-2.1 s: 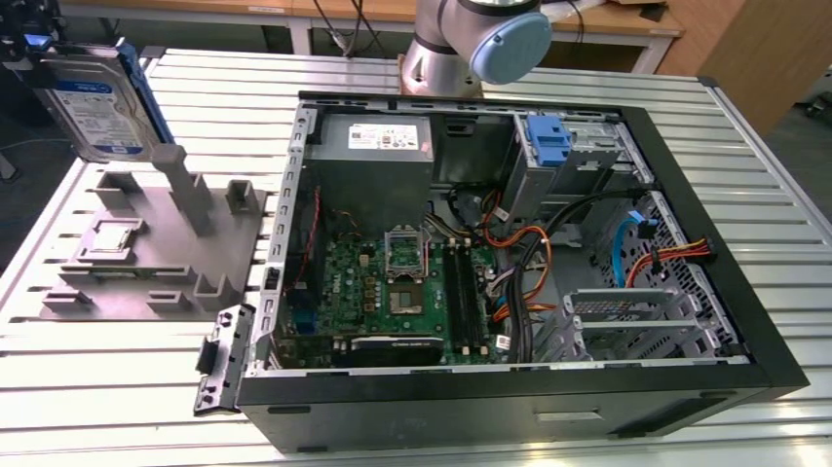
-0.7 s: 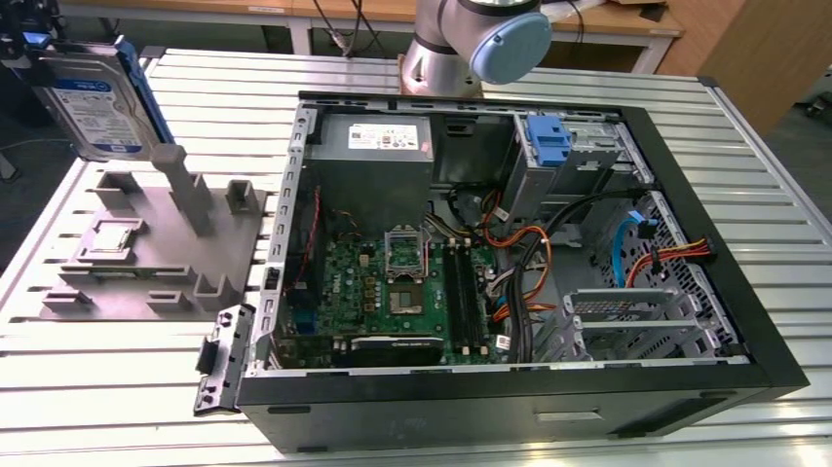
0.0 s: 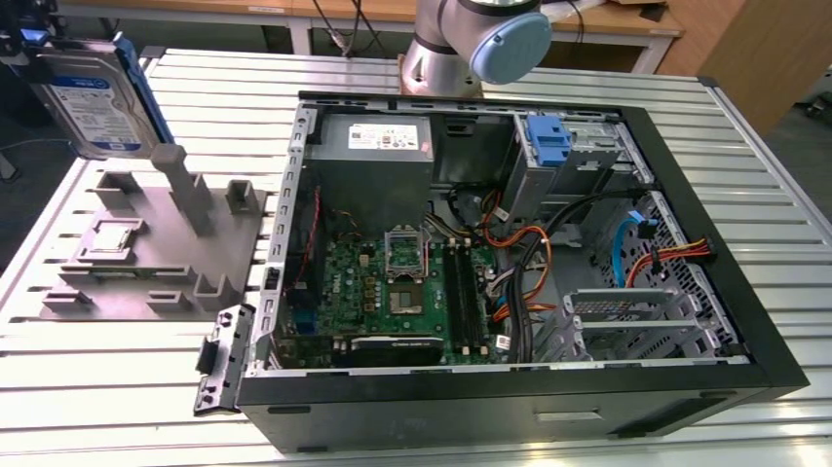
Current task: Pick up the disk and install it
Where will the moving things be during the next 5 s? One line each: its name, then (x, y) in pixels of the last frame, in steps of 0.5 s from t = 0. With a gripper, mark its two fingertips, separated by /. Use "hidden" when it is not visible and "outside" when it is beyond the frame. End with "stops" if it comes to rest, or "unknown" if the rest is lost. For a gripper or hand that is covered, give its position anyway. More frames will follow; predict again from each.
gripper: (56, 67)/(42, 82) (56, 66)/(42, 82) (53, 63)/(40, 78) (53, 62)/(39, 78) (52, 61)/(38, 77) (51, 60)/(38, 75) (51, 59)/(37, 75) (48, 54)/(34, 70) stops

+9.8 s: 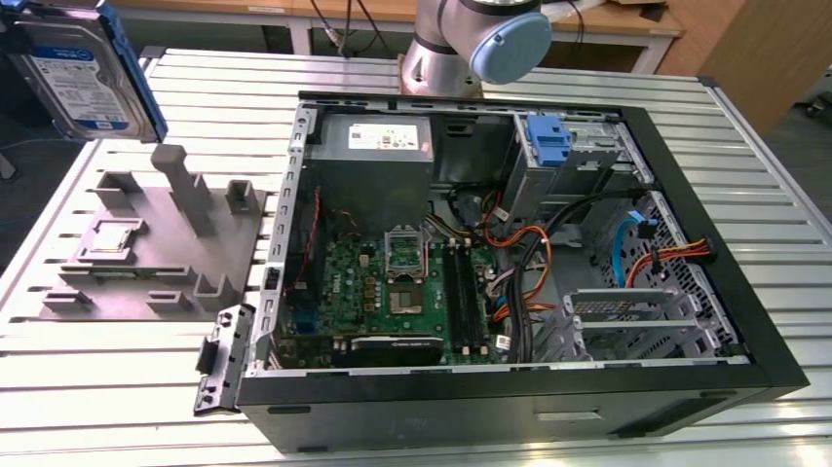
hard disk in blue caddy: (85, 73) (84, 72) (83, 70) (82, 69) (82, 68) (81, 68) (81, 67) (81, 66) (71, 51) stops
gripper: (38, 38)/(23, 53) (37, 37)/(22, 52) (36, 35)/(21, 50) (35, 34)/(20, 49) (35, 33)/(19, 48) (34, 32)/(19, 48) (33, 32)/(18, 47) (33, 31)/(18, 46) (23, 14)/(6, 29) stops

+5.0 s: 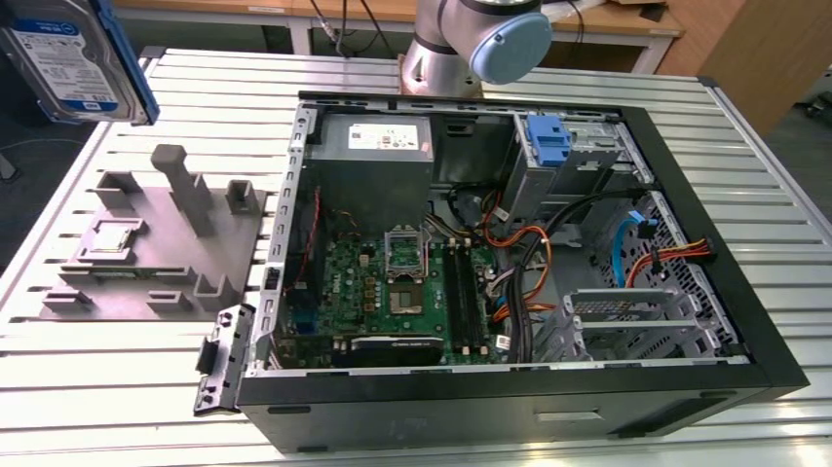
hard disk in blue caddy: (69, 48) (68, 46) (66, 43) (64, 39) (60, 33) (57, 27) (53, 21) (50, 17) (47, 12) stops
gripper: (21, 11)/(4, 26) (19, 9)/(3, 24) (17, 5)/outside (15, 1)/outside (14, 1)/outside outside outside outside outside outside outside

